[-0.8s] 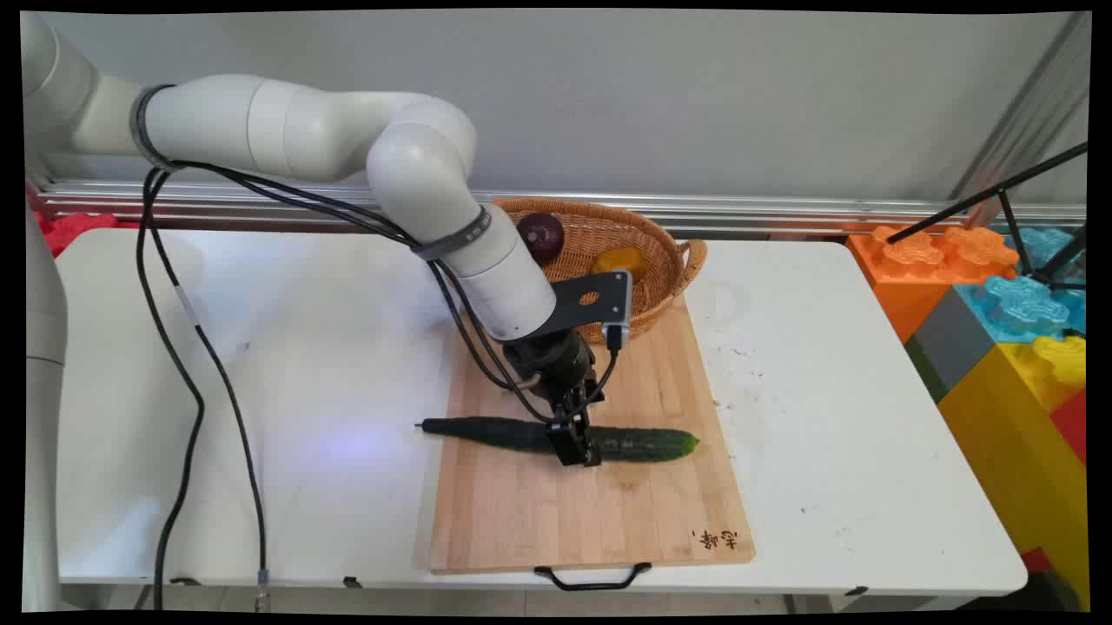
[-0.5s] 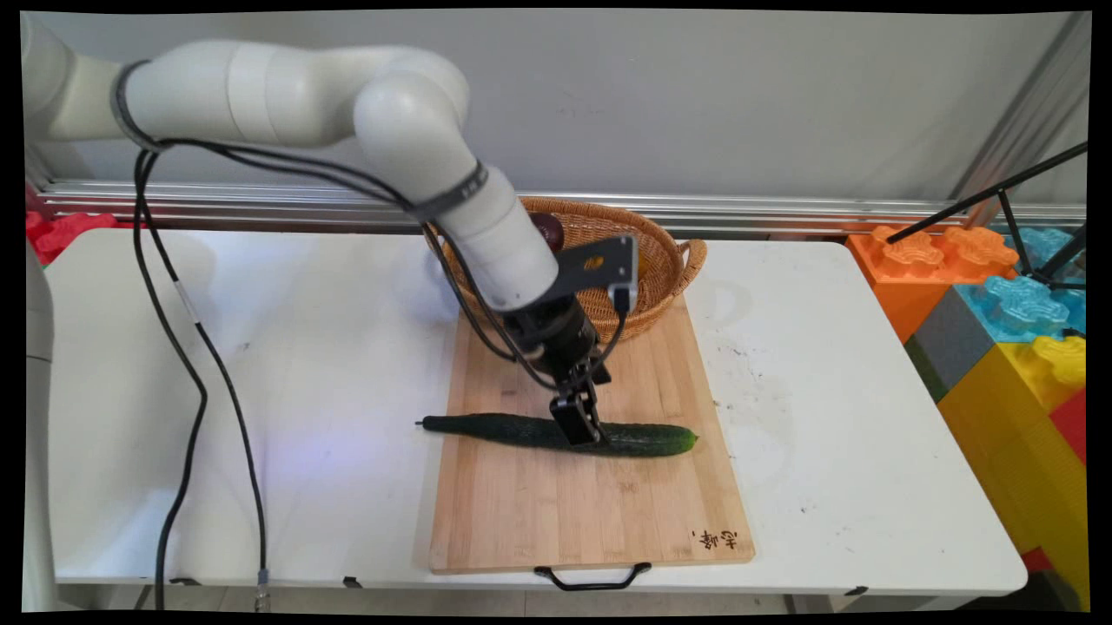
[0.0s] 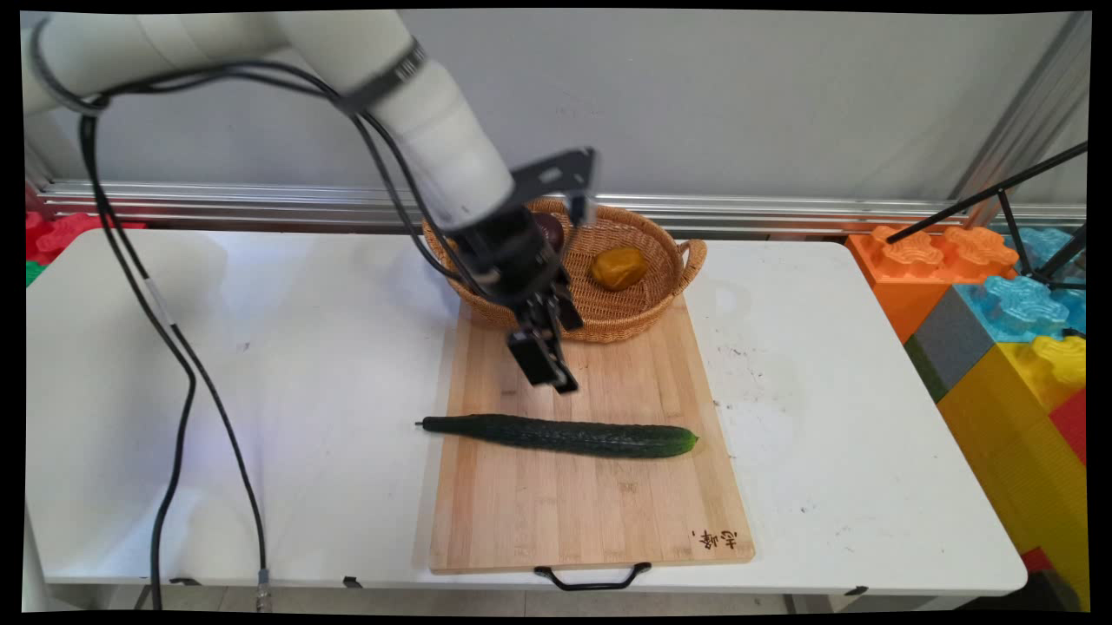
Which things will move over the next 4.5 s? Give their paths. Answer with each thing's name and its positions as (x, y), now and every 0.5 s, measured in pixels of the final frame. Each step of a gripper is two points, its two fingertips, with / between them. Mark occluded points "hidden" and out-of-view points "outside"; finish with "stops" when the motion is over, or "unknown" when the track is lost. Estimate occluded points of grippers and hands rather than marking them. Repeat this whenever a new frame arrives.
yellow potato: (619, 267) (619, 267) (619, 267) (619, 267) (619, 267) (618, 268) (618, 258) (619, 244) (612, 280) (605, 330)
black robot gripper: (566, 389)/(573, 328) (542, 304)/(543, 251) (544, 251)/(537, 211) (588, 263)/(572, 228) (624, 277)/(604, 244) (643, 280)/(623, 253) (647, 265)/(628, 245) (652, 250)/(635, 232) (644, 290)/(631, 267) (631, 345)/(622, 316)

